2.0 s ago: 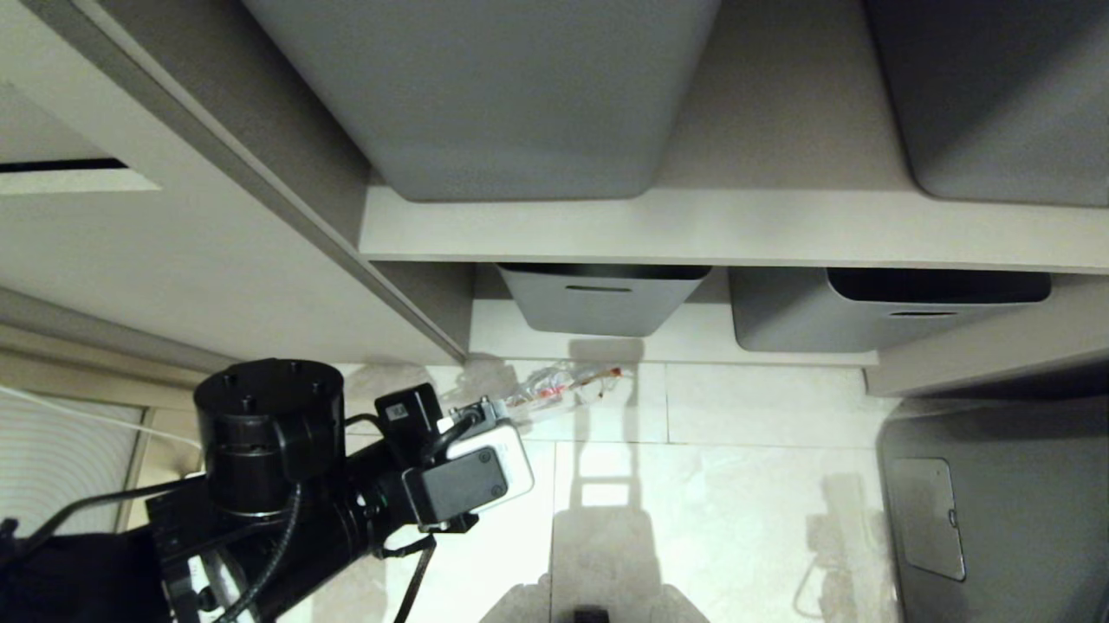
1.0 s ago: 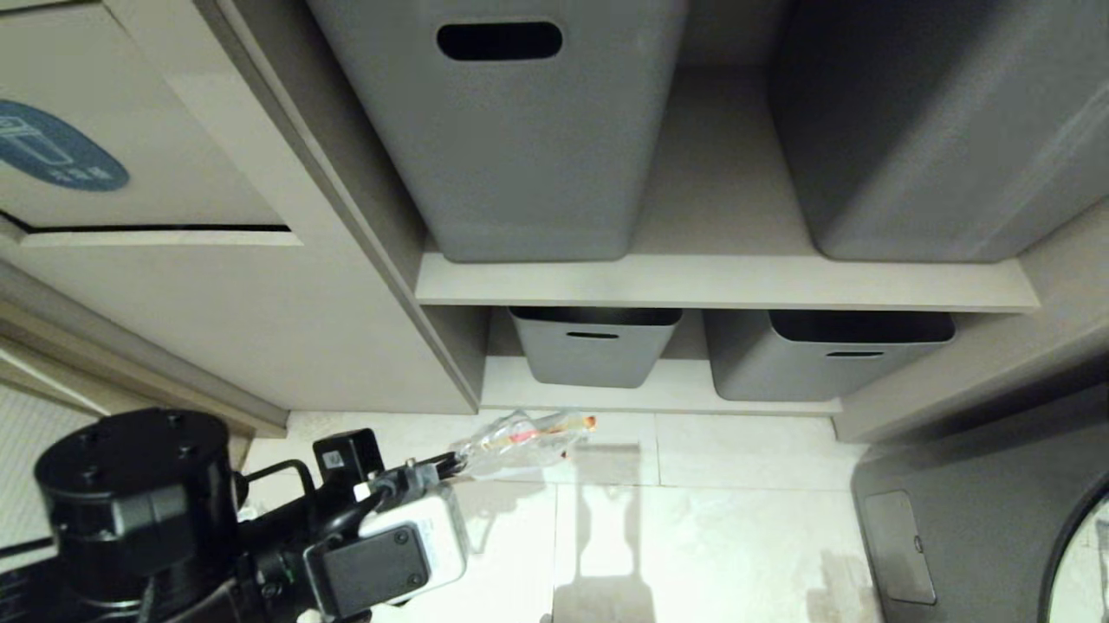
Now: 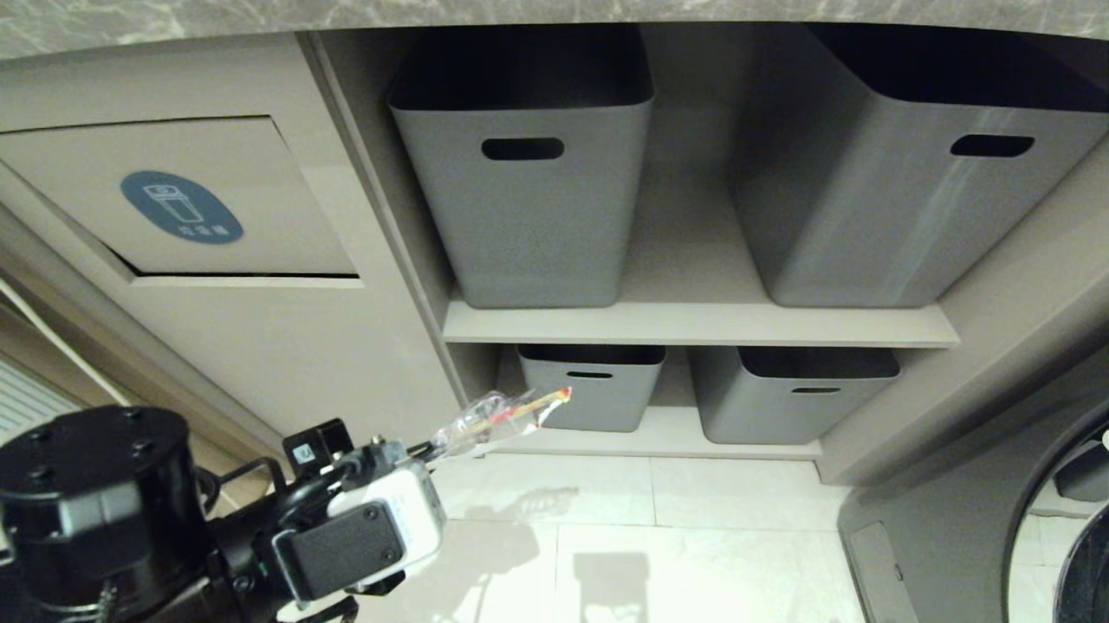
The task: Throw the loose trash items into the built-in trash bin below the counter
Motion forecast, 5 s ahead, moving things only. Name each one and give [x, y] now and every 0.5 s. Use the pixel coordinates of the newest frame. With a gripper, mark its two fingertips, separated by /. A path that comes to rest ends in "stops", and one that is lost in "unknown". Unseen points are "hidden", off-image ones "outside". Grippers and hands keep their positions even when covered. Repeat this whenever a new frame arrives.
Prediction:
clear plastic wrapper: [497, 422] [366, 362] [235, 301] [164, 288] [147, 282] [122, 274] [135, 279] [153, 292] [177, 274] [184, 265] hidden
robot's left gripper: [441, 446]/[443, 449] [343, 398]/[345, 400] [252, 357]/[256, 358] [191, 347]/[194, 347] [195, 342]/[199, 341] [158, 337]/[162, 336] [173, 340]/[177, 340] [216, 340]/[220, 339] [264, 325]/[266, 324] [262, 299]/[264, 298] [246, 255]/[247, 253]

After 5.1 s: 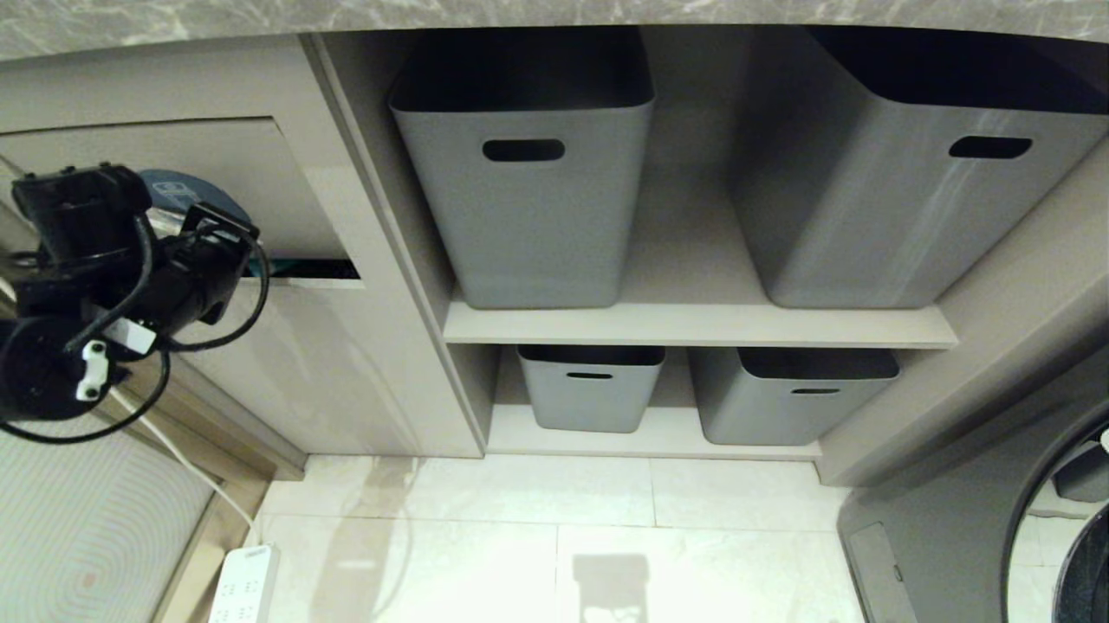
trash bin flap with blue label: [192, 192] [201, 182] [207, 177] [213, 173] [217, 171] [220, 168] [217, 170] [214, 172] [210, 175] [200, 185] [187, 197]
robot's left gripper: [248, 240]/[249, 238] [269, 231]/[270, 229] [278, 210]/[278, 208] [290, 211]/[291, 209] [297, 209]/[297, 207] [299, 218]/[305, 200] [292, 232]/[309, 185] [279, 245]/[300, 185] [243, 257]/[268, 185] [192, 277]/[215, 229] [163, 321]/[165, 319]

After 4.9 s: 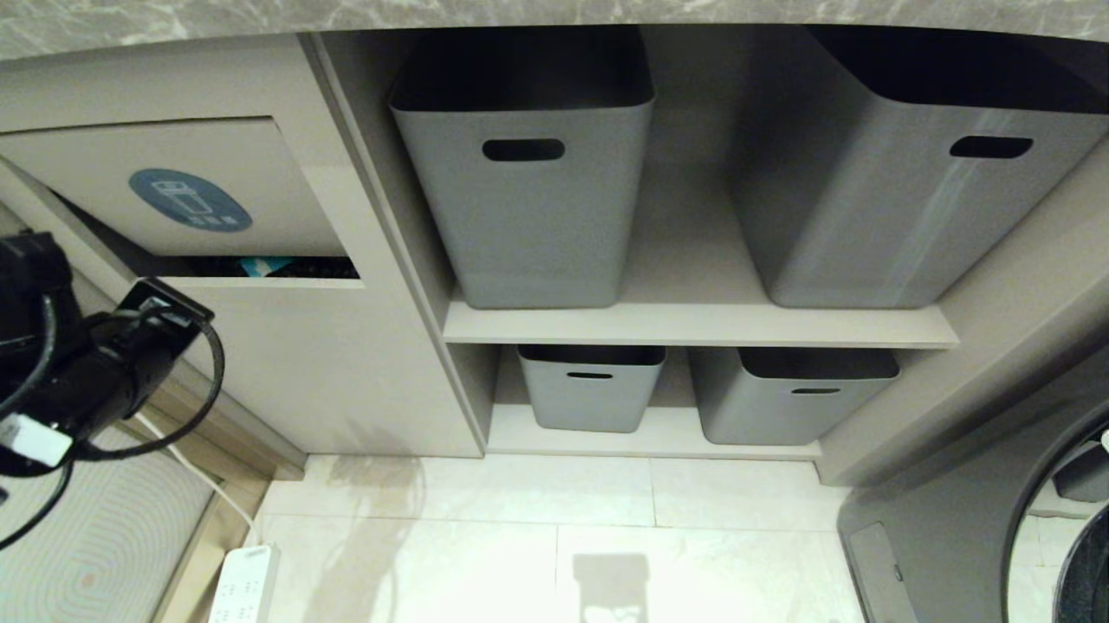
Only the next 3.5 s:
robot's left gripper: [182, 316]/[183, 314] [117, 330]/[120, 328] [34, 373]/[38, 373] outside [6, 608]/[11, 610] outside outside outside

